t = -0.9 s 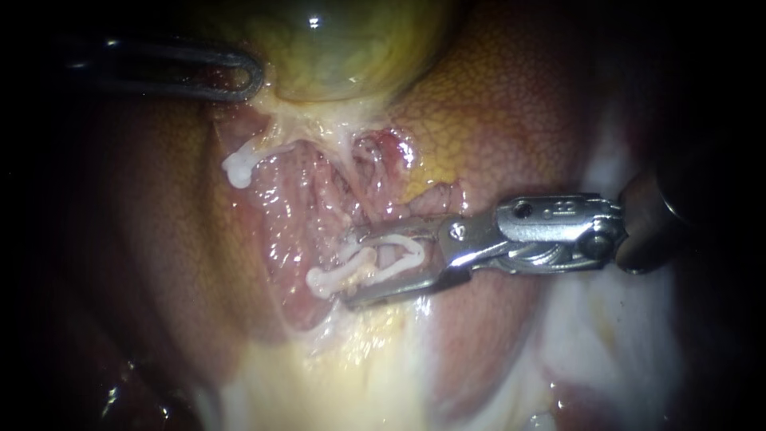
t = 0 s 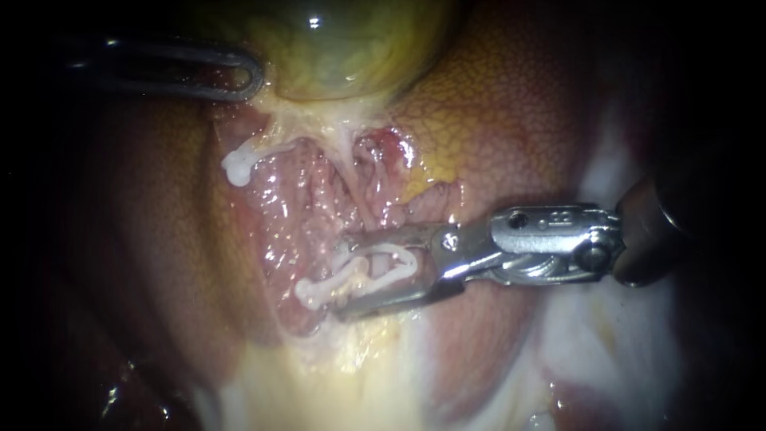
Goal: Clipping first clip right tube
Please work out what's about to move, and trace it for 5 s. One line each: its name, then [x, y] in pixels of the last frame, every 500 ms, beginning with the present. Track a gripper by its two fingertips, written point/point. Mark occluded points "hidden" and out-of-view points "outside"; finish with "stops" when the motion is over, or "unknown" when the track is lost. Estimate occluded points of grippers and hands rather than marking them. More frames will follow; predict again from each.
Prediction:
open white surgical clip: [378, 268] [377, 274] [394, 280] [421, 272] [433, 260] [413, 249] [398, 252] [384, 257] [374, 268] [366, 293] [359, 308]
closed white surgical clip: [329, 284] [322, 299] [318, 305] [317, 304] [317, 304] [316, 304] [308, 307] [301, 309] [305, 309] stops
thin pink tissue tube: [363, 217] [362, 219] [358, 221] [358, 221] [358, 221] [354, 220] [350, 220] [346, 220] [350, 222] [351, 228] [350, 232]
right gripper: [341, 241]/[336, 315] [334, 248]/[334, 326] [347, 251]/[346, 332] [375, 245]/[379, 326] [393, 231]/[393, 311] [372, 223]/[373, 296] [354, 227]/[360, 299] [337, 232]/[347, 304] [325, 246]/[341, 319] [314, 271]/[332, 347] [304, 290]/[323, 362]

